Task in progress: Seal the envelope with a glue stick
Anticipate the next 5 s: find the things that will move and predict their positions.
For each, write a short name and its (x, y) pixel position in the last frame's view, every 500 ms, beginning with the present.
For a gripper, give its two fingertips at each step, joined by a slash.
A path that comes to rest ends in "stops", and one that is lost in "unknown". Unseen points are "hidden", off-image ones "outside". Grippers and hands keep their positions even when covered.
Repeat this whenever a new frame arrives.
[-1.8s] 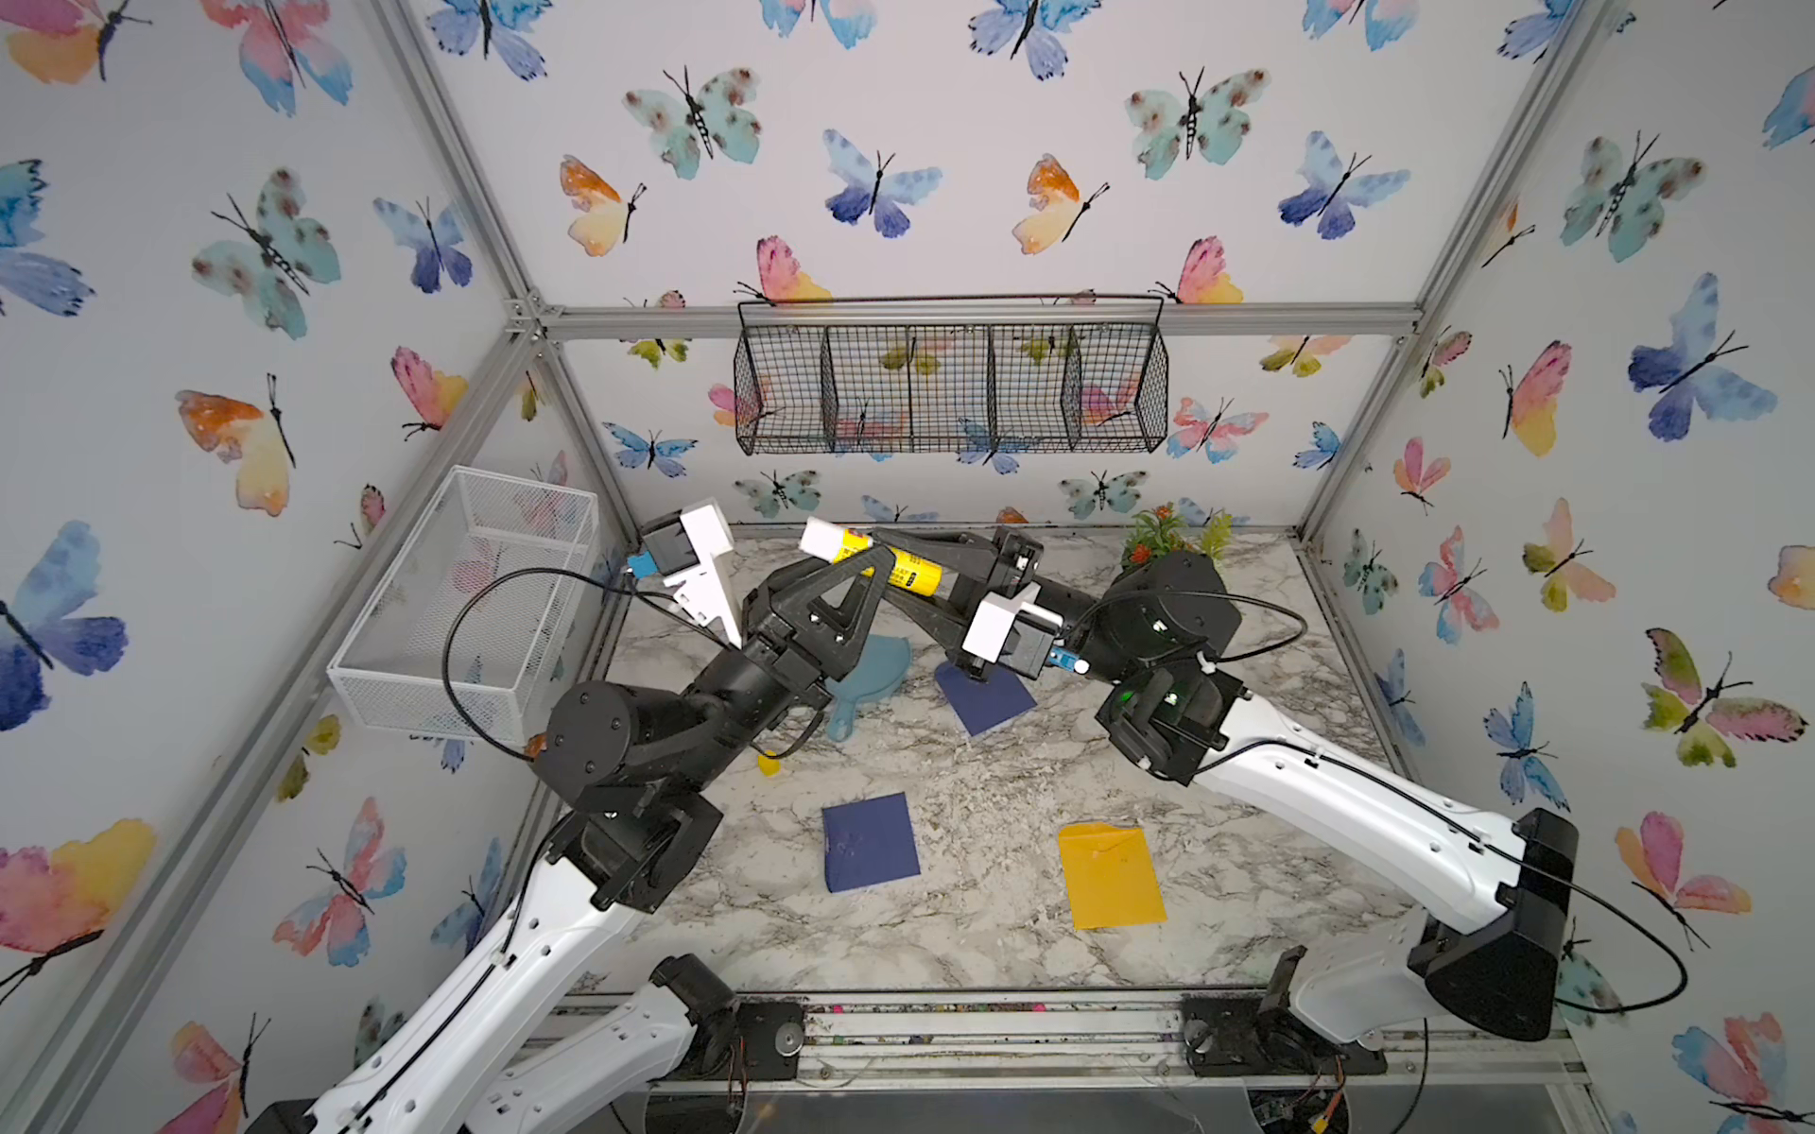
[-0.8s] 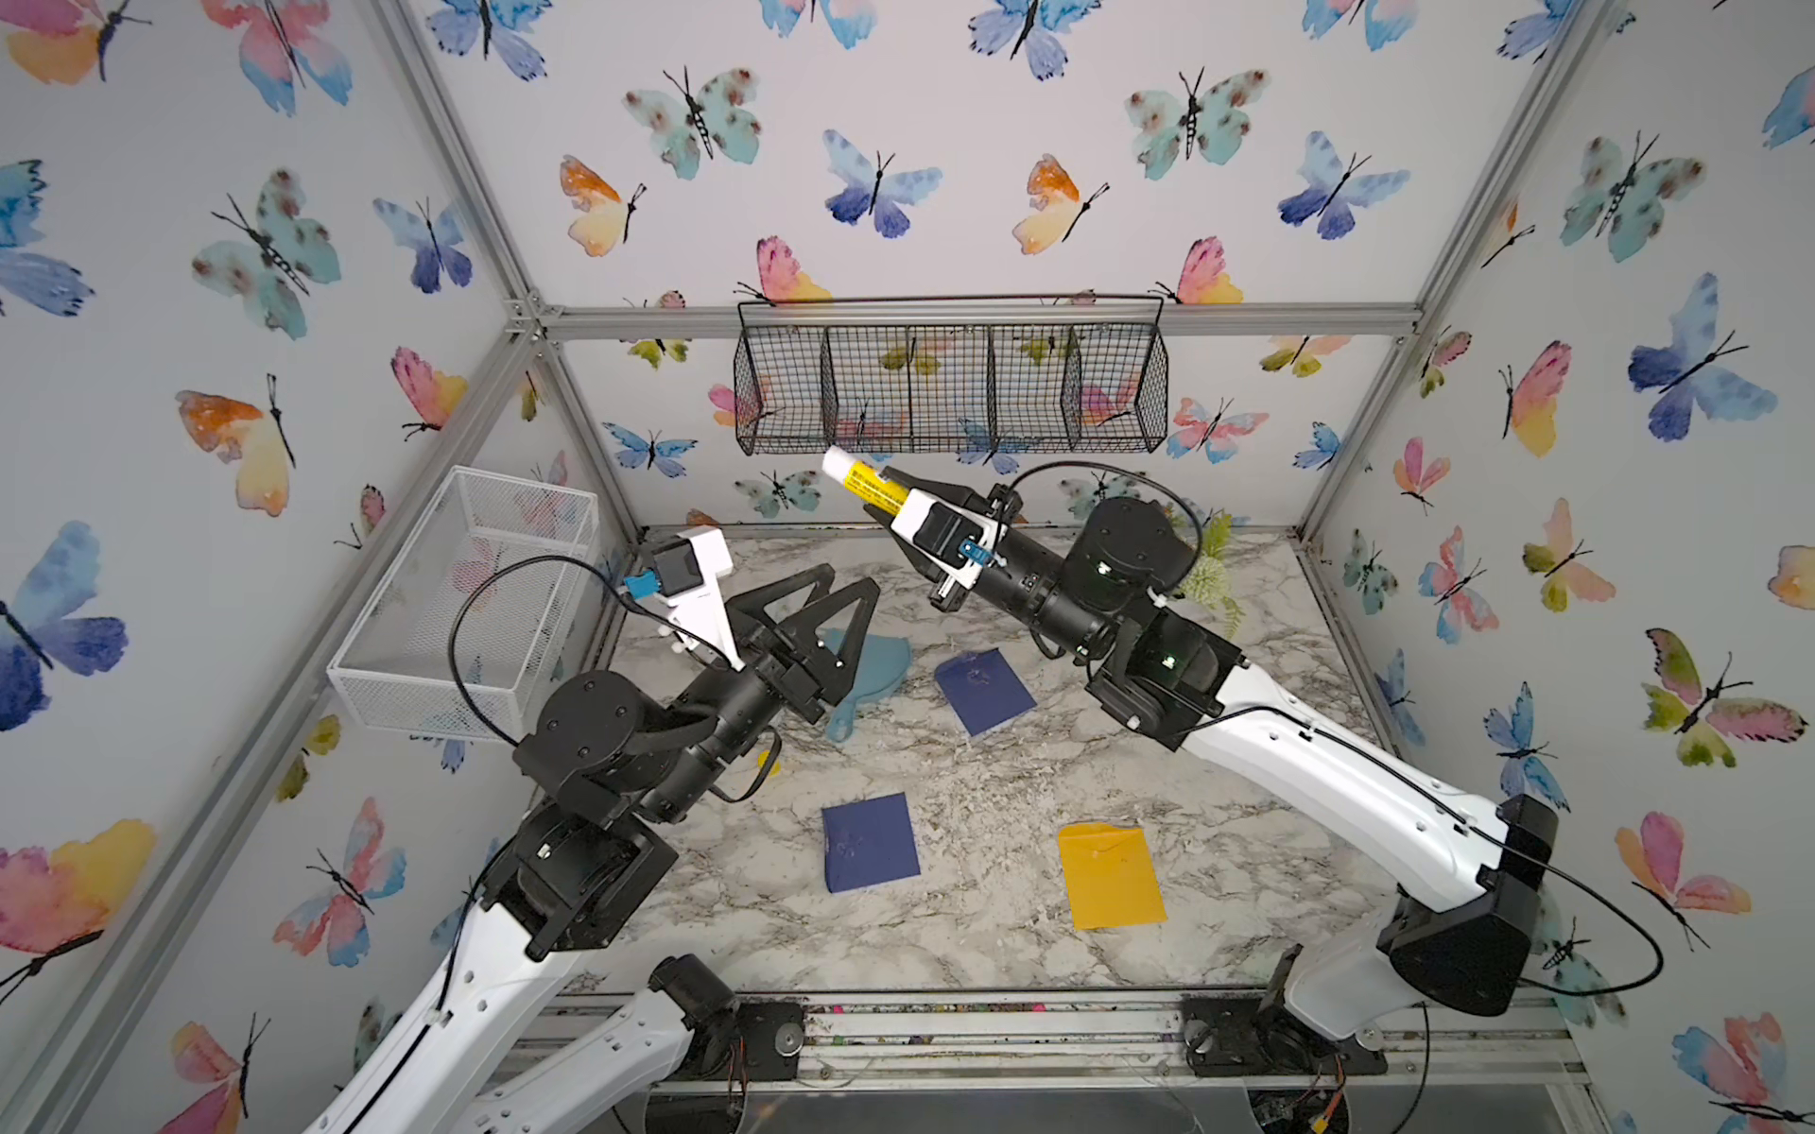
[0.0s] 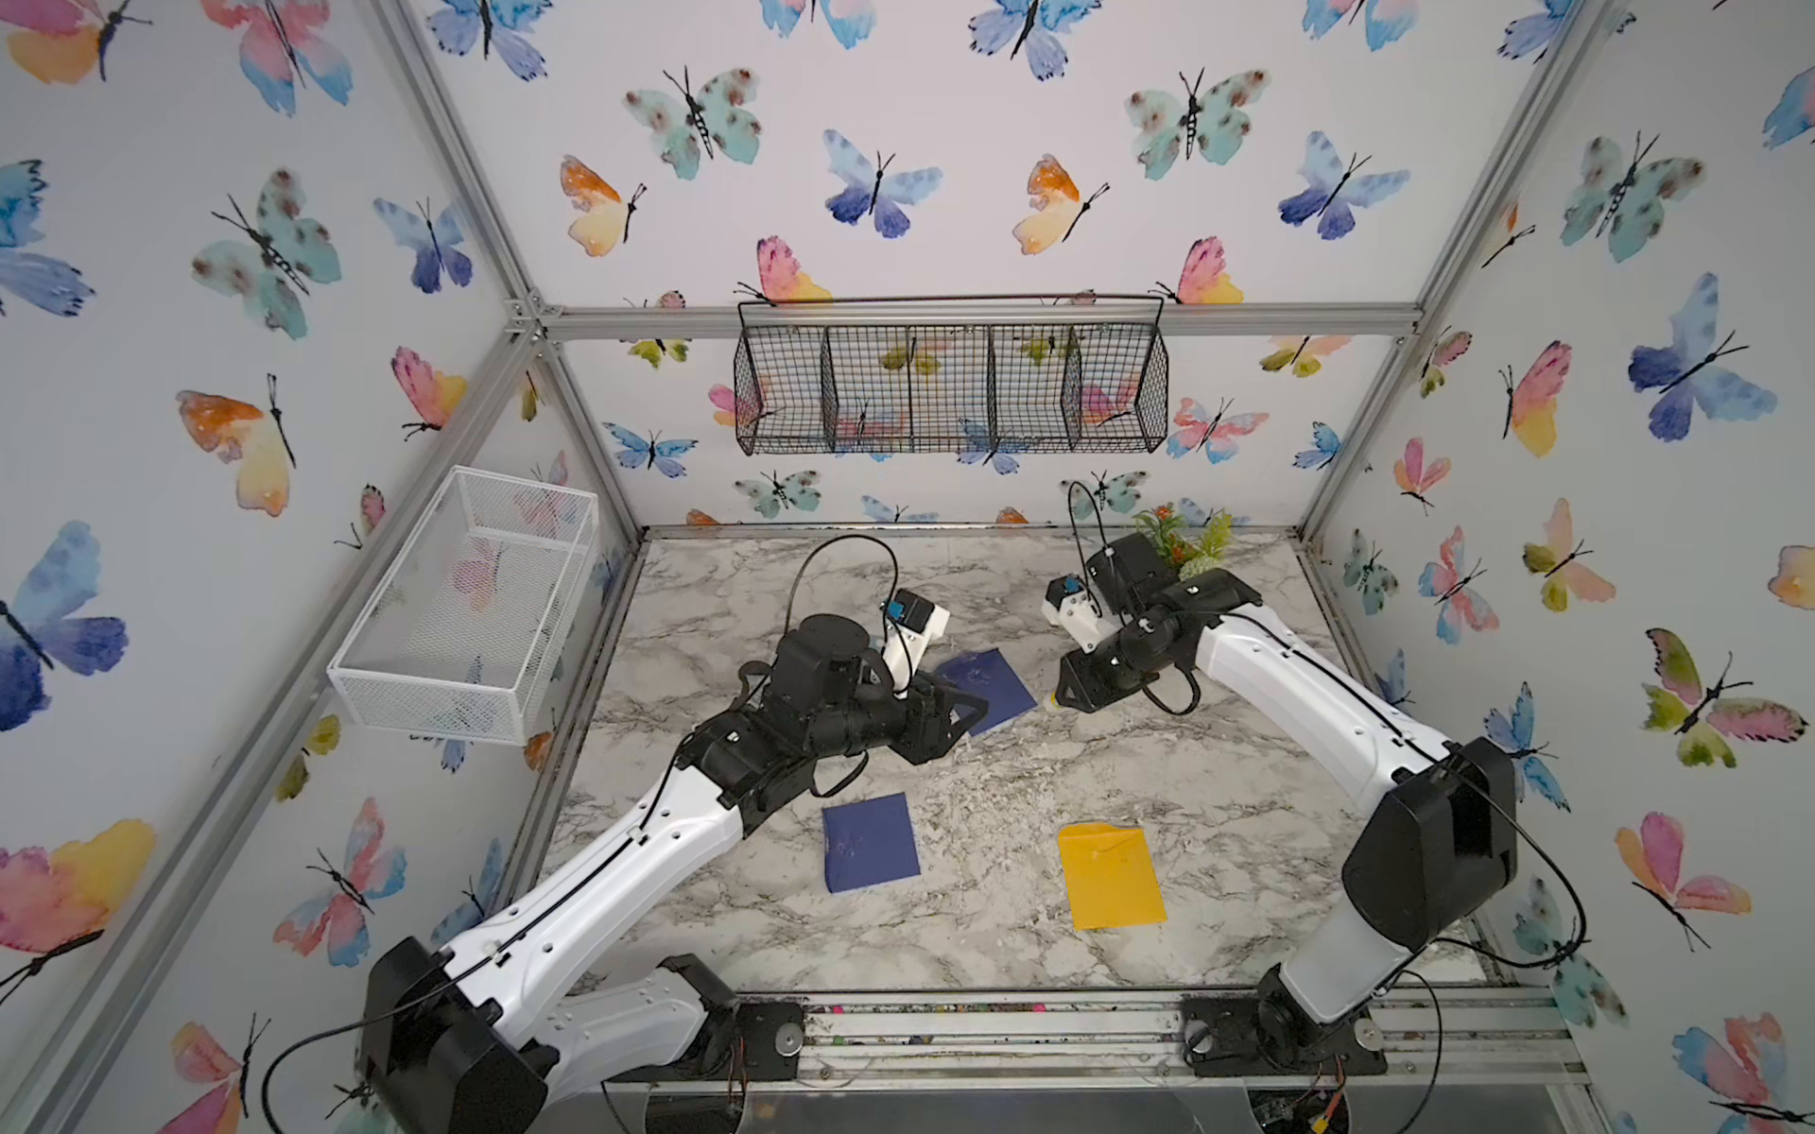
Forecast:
robot's left gripper: (959, 690)/(986, 706) (1012, 785)/(1030, 804) (1069, 829)/(1082, 857) (1078, 822)/(1087, 845) (1078, 831)/(1080, 835) (1033, 851)/(1034, 852) stops
robot's right gripper: (1058, 699)/(1073, 693) (1106, 754)/(1125, 753) (1150, 760)/(1171, 761) (1155, 760)/(1176, 761) (1152, 762)/(1173, 762) (1123, 789)/(1143, 791) (1081, 827)/(1101, 828) (1062, 841)/(1082, 841) stops

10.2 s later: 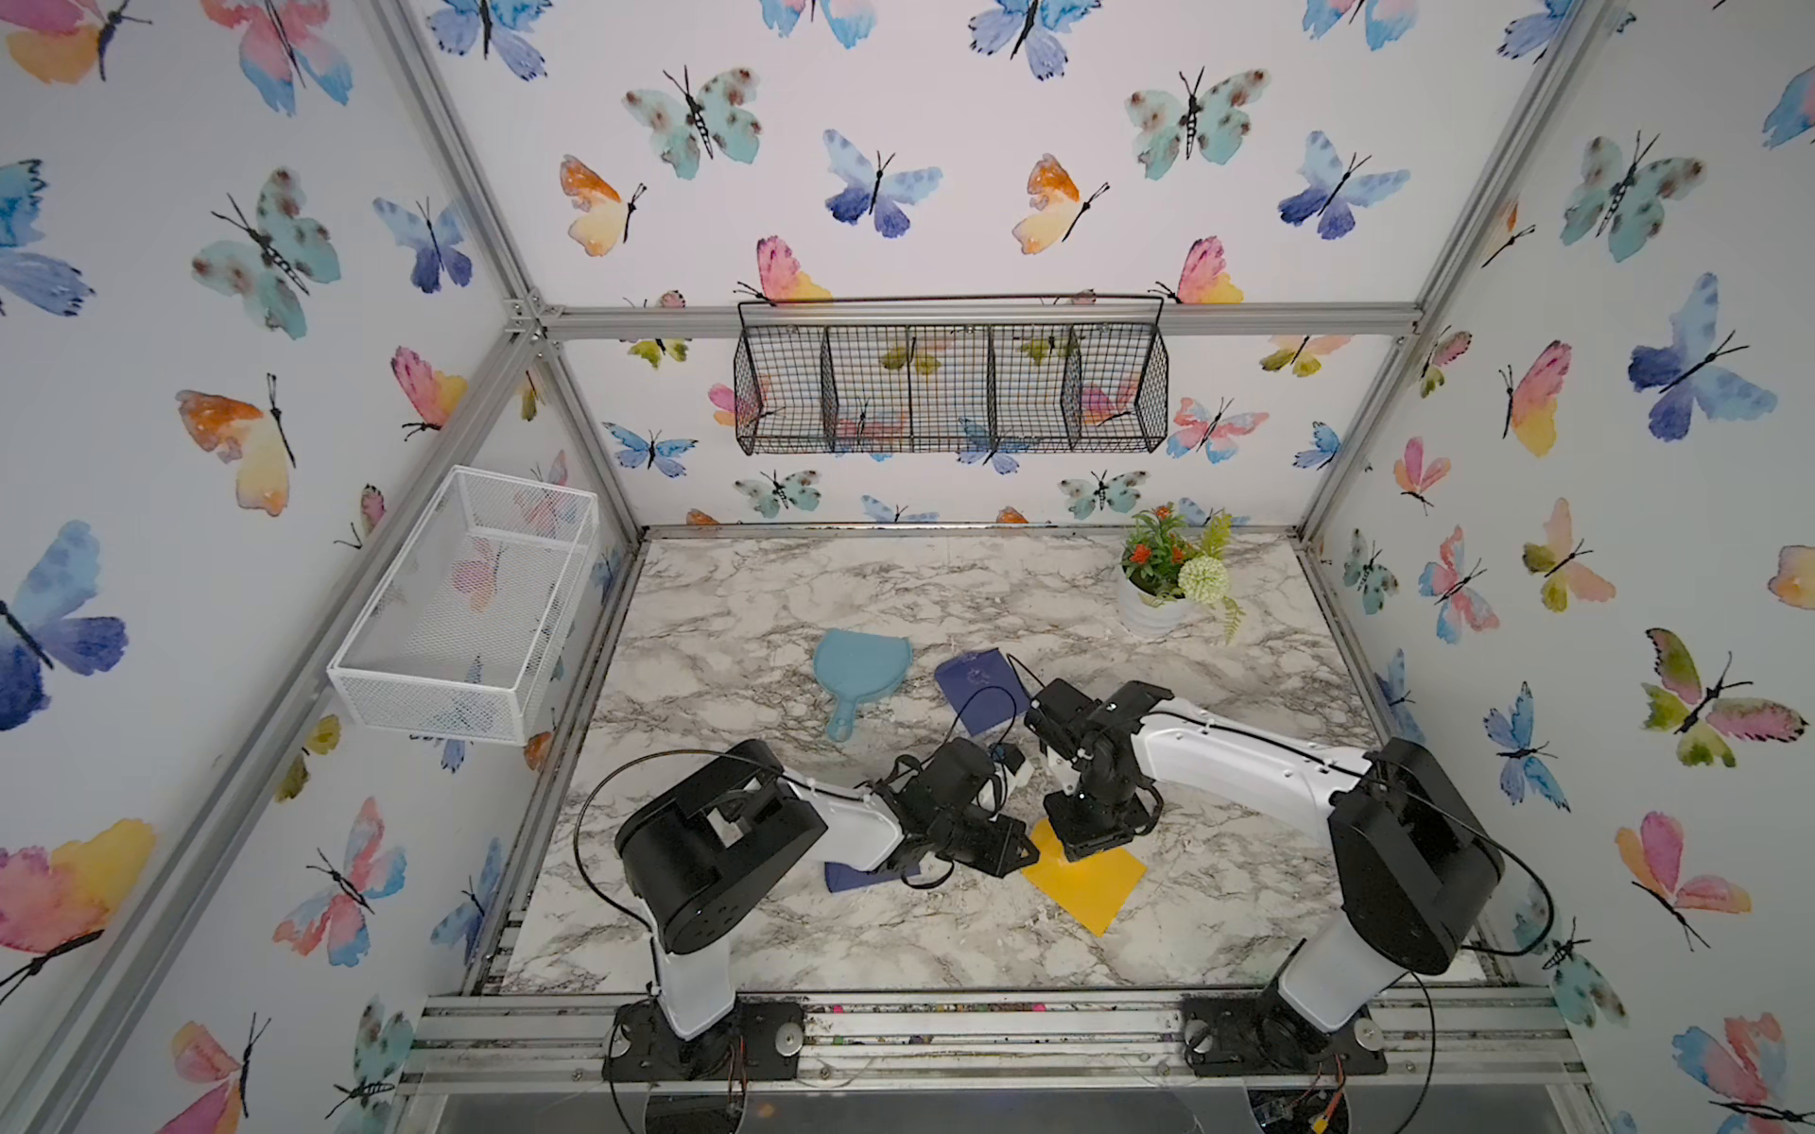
robot's right gripper: (1073, 855)/(1091, 850) (1073, 856)/(1092, 850) (1072, 851)/(1090, 845) (1067, 859)/(1084, 854) (1073, 852)/(1091, 846) (1072, 855)/(1090, 849) (1064, 862)/(1082, 857) (1072, 851)/(1091, 845) (1067, 854)/(1085, 848) (1082, 799)/(1101, 796) (1116, 744)/(1135, 744)

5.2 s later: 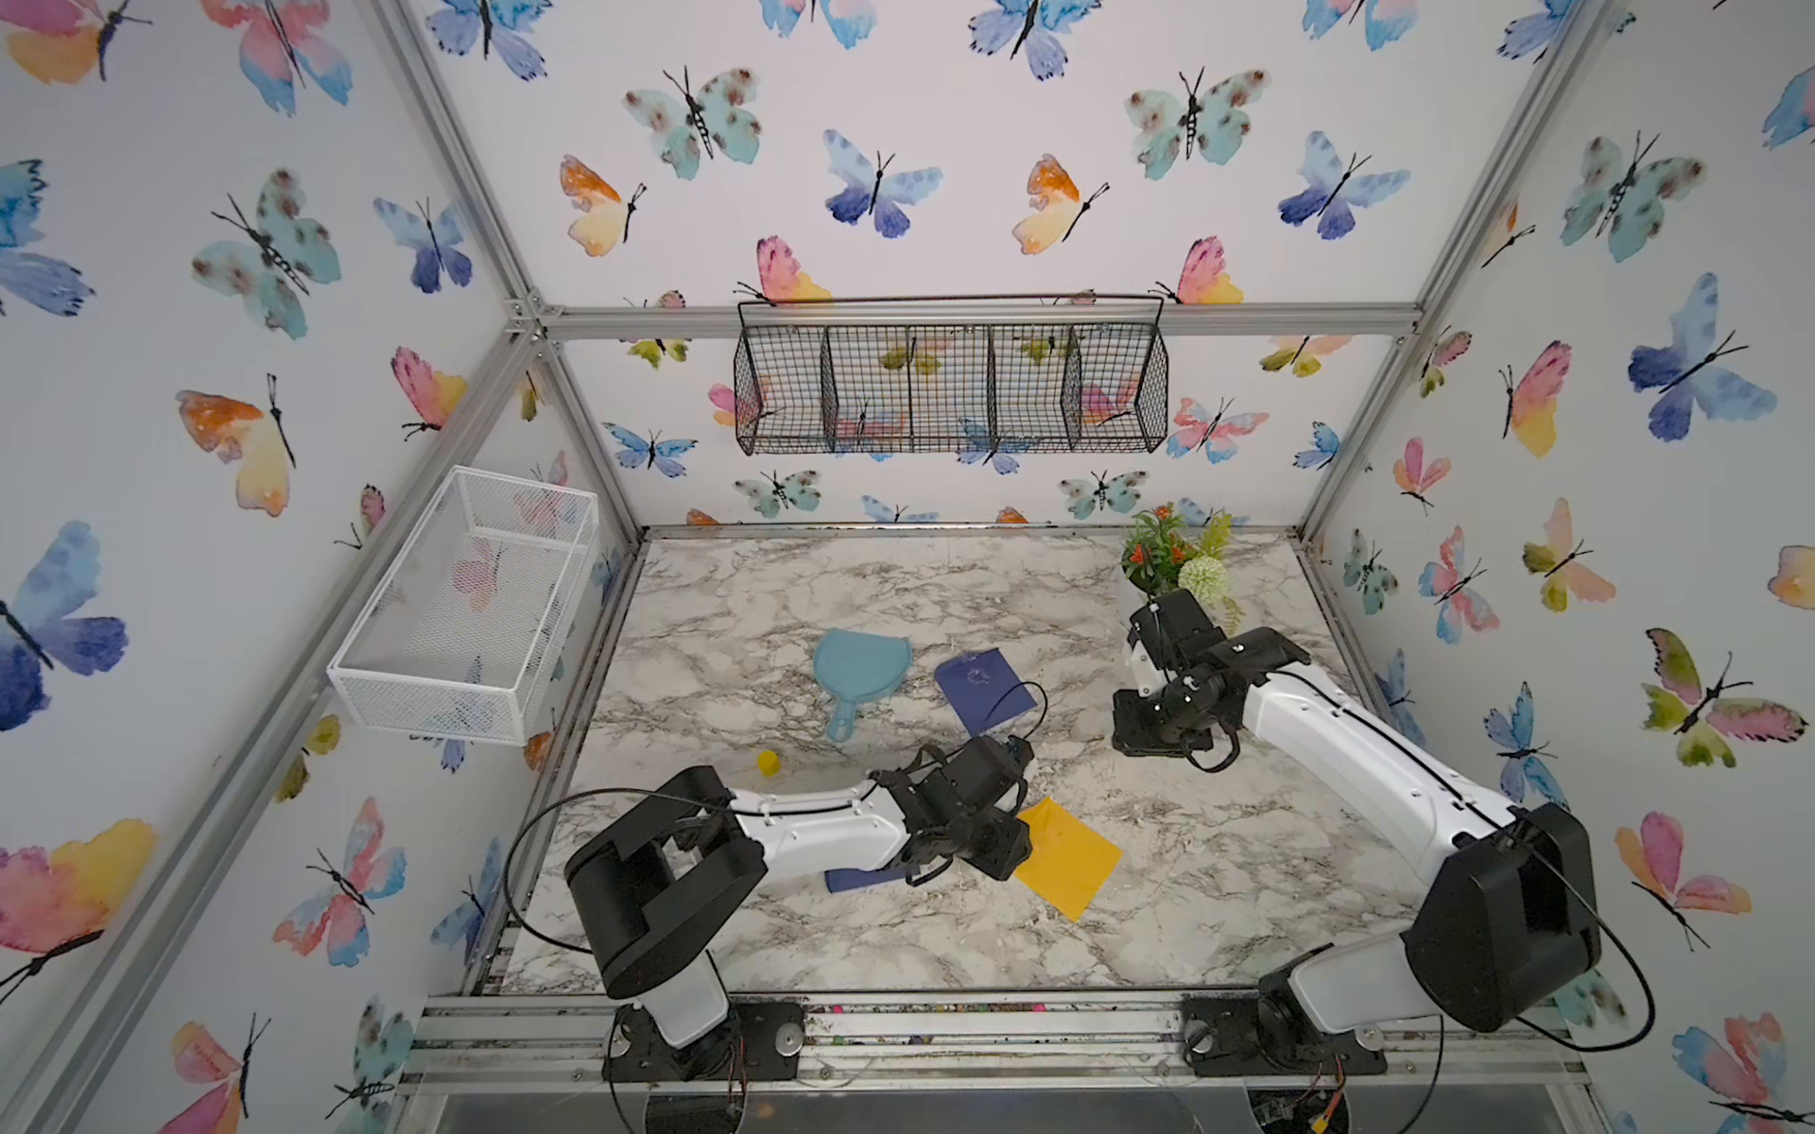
robot's left gripper: (1004, 838)/(1030, 853) (1018, 804)/(1029, 809) (1023, 819)/(1027, 821) (1033, 826)/(1035, 827) (1042, 843)/(1043, 844) (1040, 839)/(1045, 842) (1049, 837)/(1050, 837) (1046, 835)/(1047, 836) (1033, 812)/(1034, 813) (1040, 842)/(1041, 843) (1040, 841)/(1041, 842)

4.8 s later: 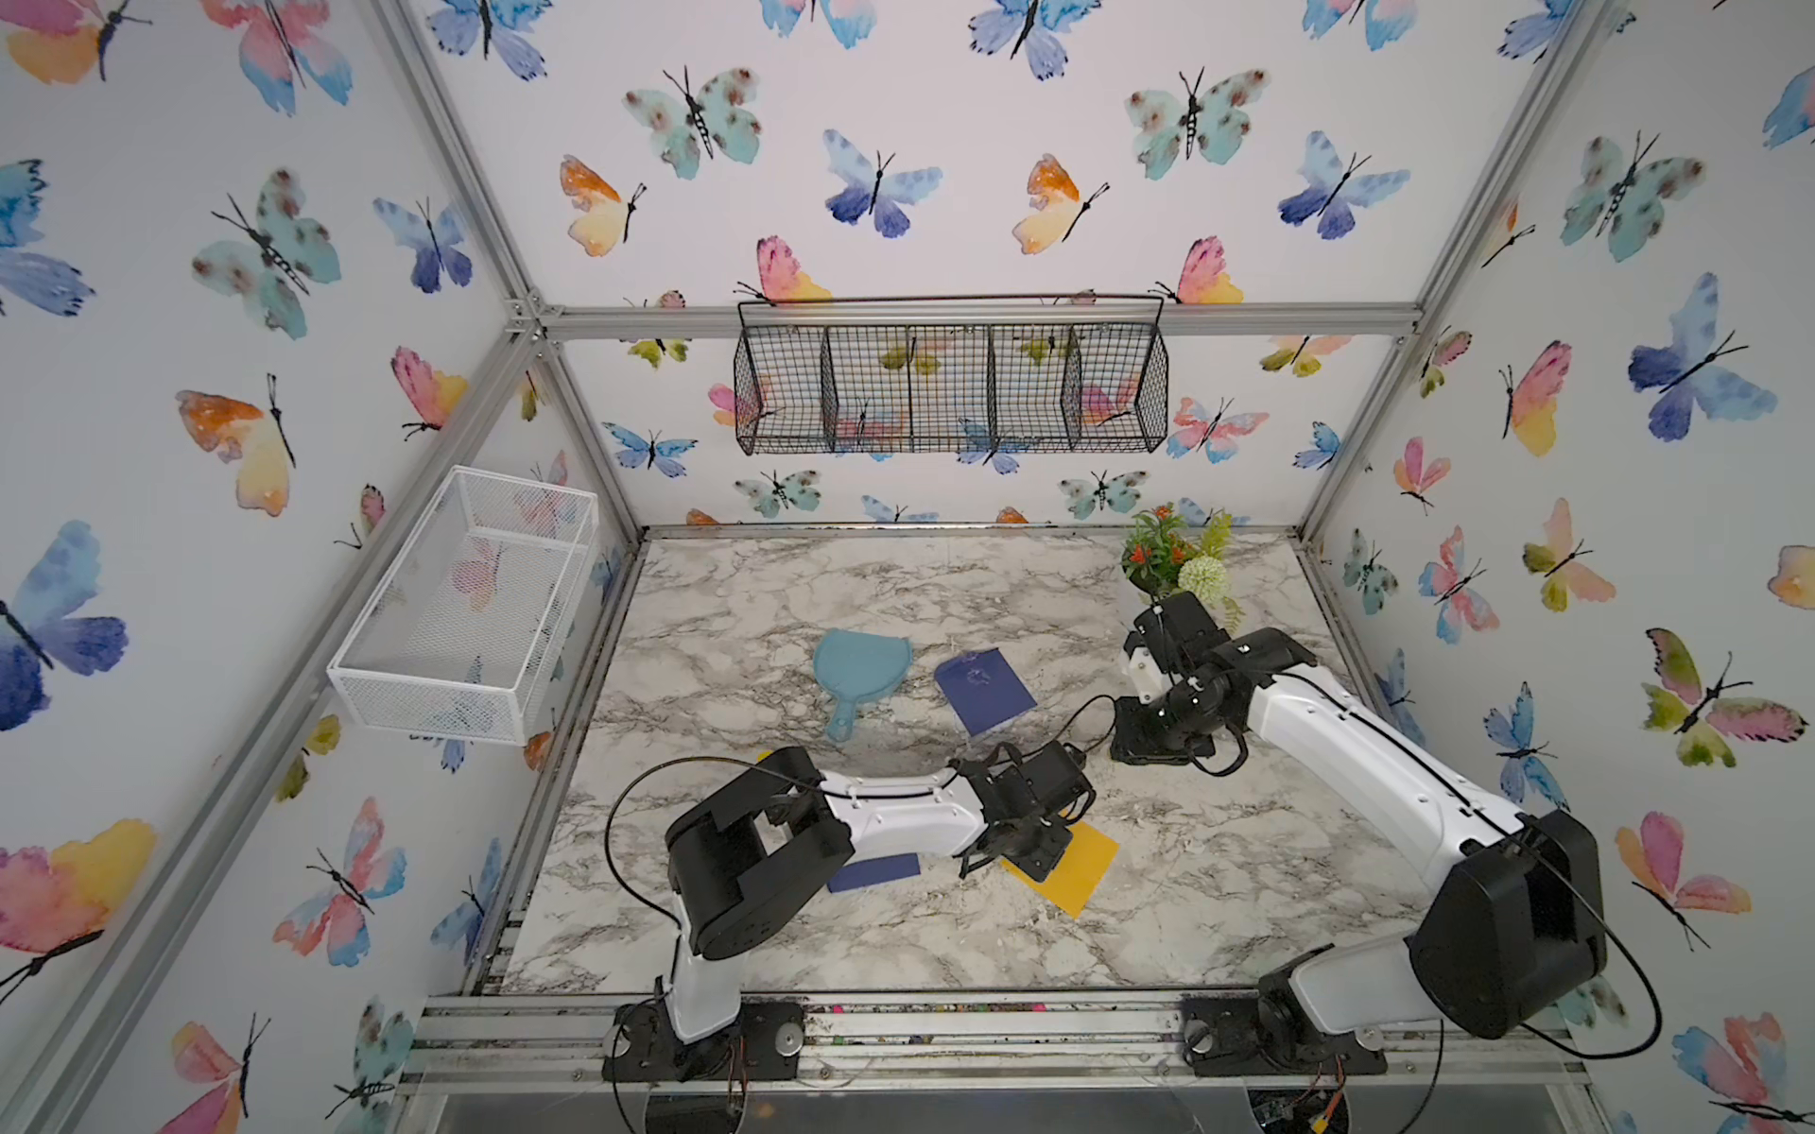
yellow envelope: (1058, 856) (1058, 856) (1058, 856) (1058, 856) (1058, 856) (1058, 856) (1058, 856) (1058, 856) (1058, 856) (1083, 856) (1109, 859)
robot's left gripper: (1040, 842)/(1041, 843) (1042, 844)/(1043, 845) (1043, 846)/(1044, 847) (1046, 829)/(1047, 831) (1041, 842)/(1042, 844) (1042, 849)/(1043, 850) (1047, 842)/(1048, 843) (1047, 824)/(1050, 826) (997, 882)/(1022, 899) (1036, 857)/(1062, 875) (1055, 835)/(1081, 854)
robot's right gripper: (1115, 754)/(1134, 754) (1116, 753)/(1134, 753) (1115, 748)/(1133, 748) (1115, 740)/(1133, 740) (1115, 737)/(1134, 737) (1116, 740)/(1135, 740) (1116, 741)/(1134, 741) (1114, 730)/(1133, 730) (1115, 729)/(1133, 729) (1115, 725)/(1134, 725) (1120, 713)/(1139, 713)

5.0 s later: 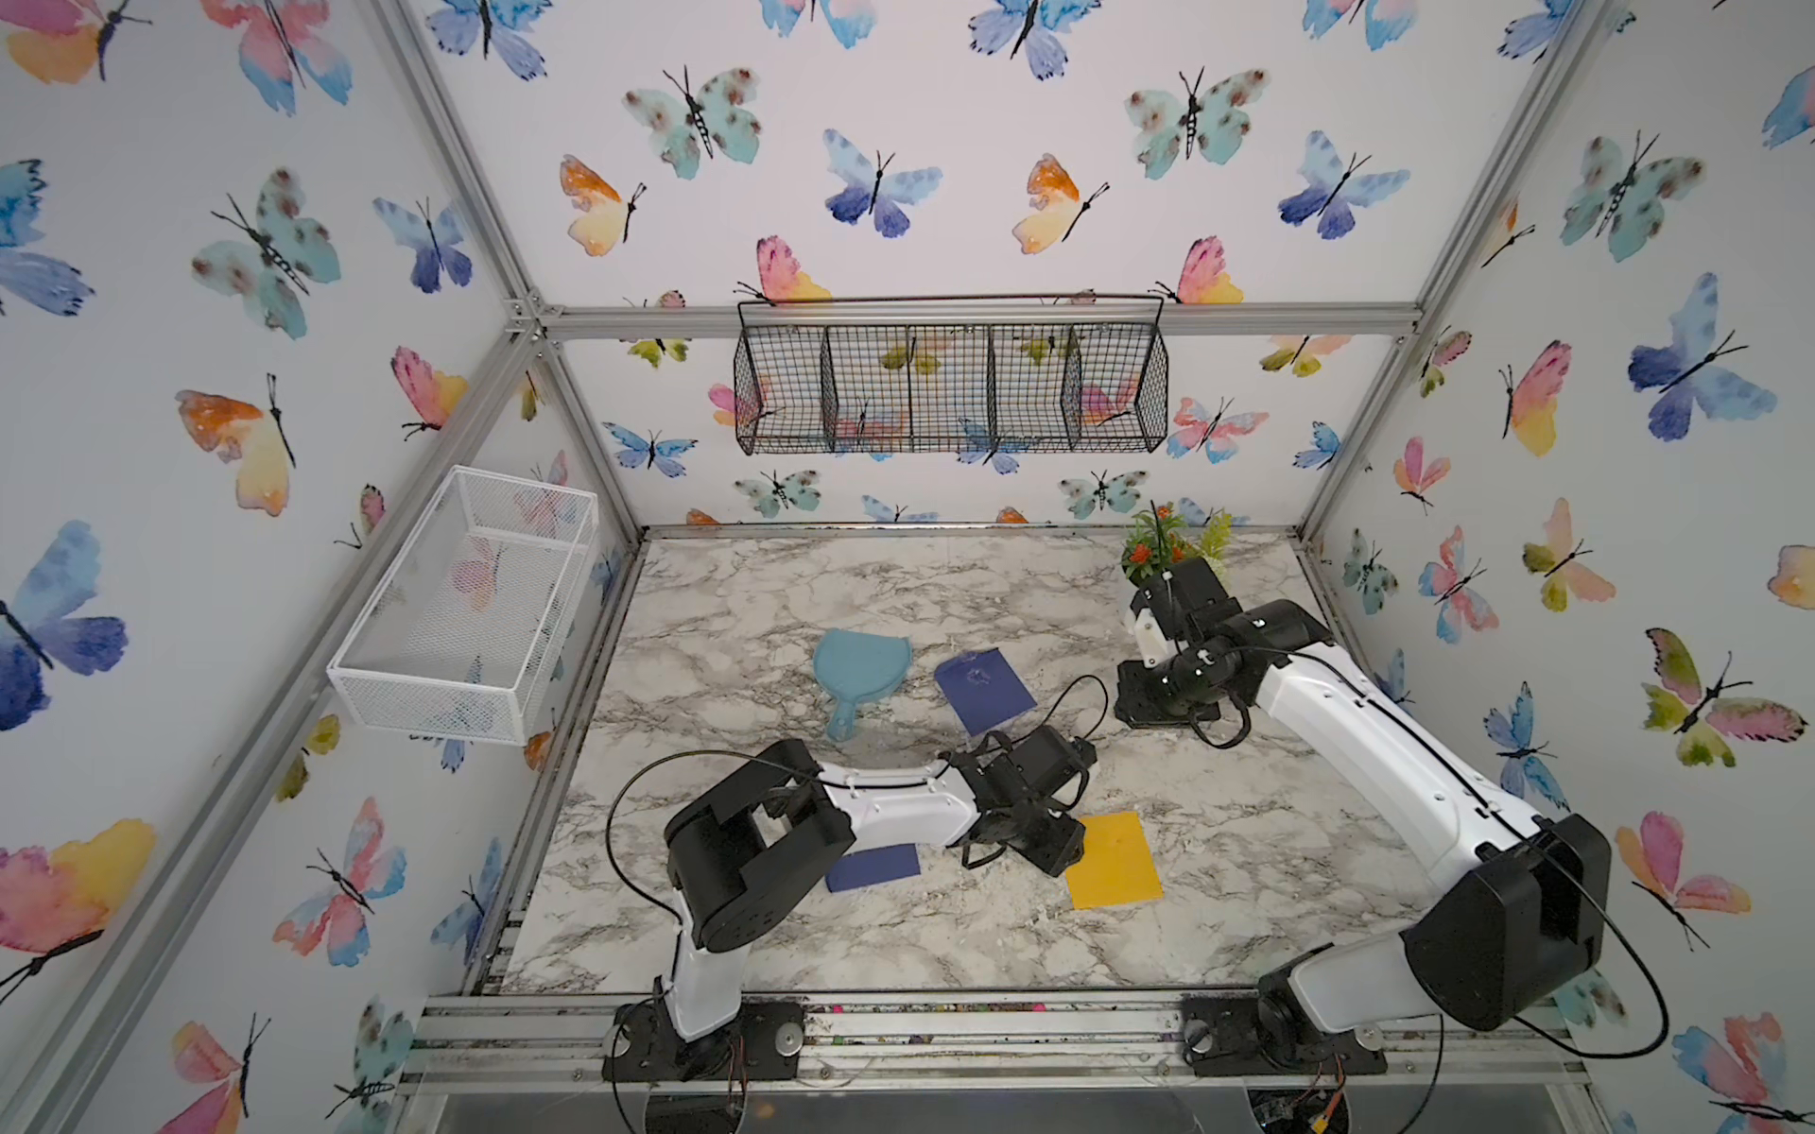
dark blue envelope: (871, 842) (871, 842) (871, 842) (842, 853) (842, 853) (844, 850) (867, 833) (944, 849) (996, 868) (1007, 885) (1009, 896)
robot's left gripper: (1055, 835)/(1081, 854) (953, 796)/(983, 809) (854, 839)/(870, 840) (811, 880)/(831, 876) (770, 864)/(812, 849) (778, 874)/(806, 862) (808, 862)/(816, 859) (870, 854)/(873, 854) (949, 874)/(950, 875) (961, 891)/(963, 892) (958, 896)/(959, 897)
robot's right gripper: (1120, 713)/(1139, 713) (1113, 701)/(1132, 701) (1100, 703)/(1118, 703) (1094, 709)/(1112, 708) (1094, 705)/(1111, 705) (1094, 703)/(1112, 703) (1094, 704)/(1112, 703) (1095, 703)/(1113, 702) (1096, 709)/(1114, 709) (1040, 813)/(1058, 812) (1005, 867)/(1025, 865)

